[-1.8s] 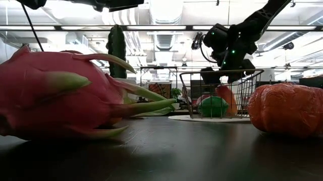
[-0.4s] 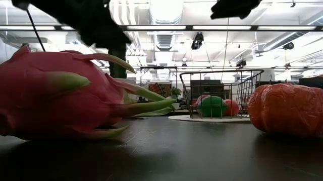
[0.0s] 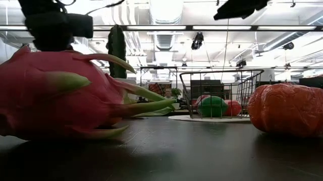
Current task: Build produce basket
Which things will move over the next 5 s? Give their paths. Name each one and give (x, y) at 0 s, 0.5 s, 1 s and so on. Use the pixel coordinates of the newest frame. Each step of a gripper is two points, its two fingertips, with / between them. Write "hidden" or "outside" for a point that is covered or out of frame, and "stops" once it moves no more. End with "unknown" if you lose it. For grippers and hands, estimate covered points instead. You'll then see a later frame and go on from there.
left gripper: (63, 75)/(50, 75) (55, 96)/(33, 96) (71, 101)/(53, 101) (73, 107)/(58, 107) (73, 108)/(61, 108) (73, 108)/(61, 108) (76, 101)/(61, 101) (72, 100)/(58, 100) (83, 106)/(68, 106) (86, 104)/(72, 104) (98, 65)/(88, 63)
right gripper: (217, 11)/(213, 19) (218, 15)/(215, 22) (218, 18)/(215, 24) (218, 18)/(215, 24) (218, 18)/(215, 24) (218, 19)/(215, 25) (219, 20)/(216, 26) (220, 24)/(217, 31) (220, 25)/(218, 32) (220, 27)/(217, 34) (213, 23)/(211, 31)

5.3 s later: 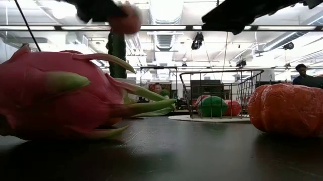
pink peach: (125, 19) (142, 12) (158, 5) (171, 0) (172, 0) (176, 9) (191, 24) (193, 48) (196, 72) (198, 96) (202, 99)
green lime: (213, 107) (213, 107) (213, 107) (213, 107) (213, 107) (213, 107) (213, 107) (214, 106) (216, 106) (217, 106) (222, 106)
left gripper: (128, 15)/(121, 10) (145, 9)/(138, 6) (161, 4)/(155, 3) (174, 0)/(169, 0) (176, 0)/(171, 0) (176, 0)/(168, 9) (178, 1)/(162, 15) (178, 3)/(162, 17) (178, 4)/(163, 19) (178, 6)/(163, 21) (157, 30)/(141, 41)
right gripper: (201, 19)/(202, 28) (192, 12)/(194, 18) (183, 5)/(187, 8) (175, 0)/(180, 0) (172, 0)/(177, 0) (171, 0)/(177, 9) (183, 12)/(189, 19) (186, 37)/(195, 43) (189, 62)/(202, 66) (192, 87)/(208, 89) (200, 58)/(208, 66)

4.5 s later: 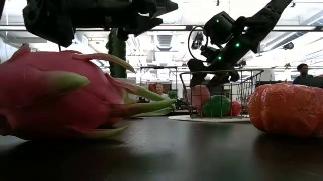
pink peach: (198, 96) (202, 99) (206, 102) (209, 105) stops
dark grape bunch: hidden hidden hidden hidden hidden hidden hidden hidden (128, 47) (157, 27) (165, 27)
green lime: (217, 106) (222, 106) (228, 106) (233, 106) stops
left gripper: (178, 6)/(163, 21) (157, 30)/(141, 41) (136, 54)/(120, 61) (115, 78)/(98, 80) (87, 92)/(71, 93) (58, 106)/(43, 106) (61, 98)/(51, 98) (78, 73)/(72, 74) (128, 33)/(124, 35) (161, 6)/(157, 9) (167, 5)/(163, 8)
right gripper: (192, 87)/(208, 89) (200, 58)/(208, 66) (207, 30)/(208, 42) (215, 1)/(207, 18) (215, 4)/(207, 20) (215, 8)/(207, 23) (215, 9)/(207, 25) (210, 14)/(204, 28) (196, 13)/(191, 25) (180, 0)/(178, 10) (169, 1)/(171, 14)

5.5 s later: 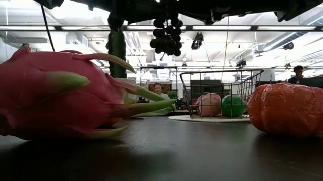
dark grape bunch: (167, 30) (164, 32) (164, 30) (164, 26) (164, 22) (169, 25) (181, 37) (201, 61) (221, 84) (229, 94) (230, 95)
left gripper: (168, 8)/(164, 11) (168, 7)/(164, 11) (168, 5)/(164, 8) (168, 3)/(163, 5) (168, 0)/(163, 2) (165, 0)/(160, 5) (158, 0)/(154, 7) (146, 0)/(141, 5) (134, 0)/(129, 2) (129, 1)/(125, 3) (129, 3)/(127, 6)
right gripper: (166, 3)/(169, 12) (169, 7)/(170, 12) (167, 7)/(169, 12) (165, 7)/(167, 12) (162, 6)/(164, 12) (167, 10)/(169, 16) (176, 19)/(180, 27) (189, 36)/(197, 47) (202, 53)/(215, 67) (207, 41)/(217, 64) (202, 38)/(208, 42)

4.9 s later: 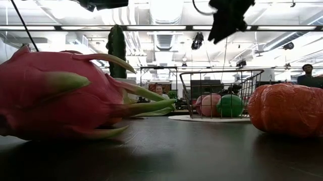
red chili pepper: hidden hidden hidden hidden hidden hidden hidden hidden hidden (138, 59) (193, 49)
right gripper: (208, 40)/(215, 44) (176, 32)/(183, 37) (152, 42)/(158, 45) (140, 77)/(142, 78) (131, 93)/(140, 97) (128, 105)/(139, 110) (131, 112)/(140, 114) (134, 100)/(141, 102) (137, 89)/(142, 90) (152, 60)/(157, 61) (204, 43)/(209, 44)

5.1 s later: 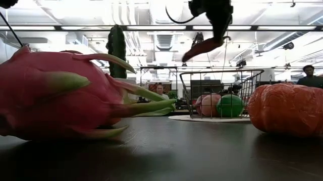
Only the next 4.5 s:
red chili pepper: (204, 48) (219, 63) (220, 77) (212, 84) (210, 100) stops
left gripper: outside outside outside outside outside outside outside (127, 8)/(124, 18) (118, 51)/(110, 58) (104, 79)/(90, 82)
right gripper: (216, 41)/(220, 42) (229, 57)/(233, 57) (229, 69)/(234, 69) (222, 71)/(226, 71) (219, 66)/(221, 67) (208, 41)/(207, 45) (197, 15)/(193, 22) (196, 6)/(190, 16) (202, 10)/(195, 21) (205, 18)/(197, 28)

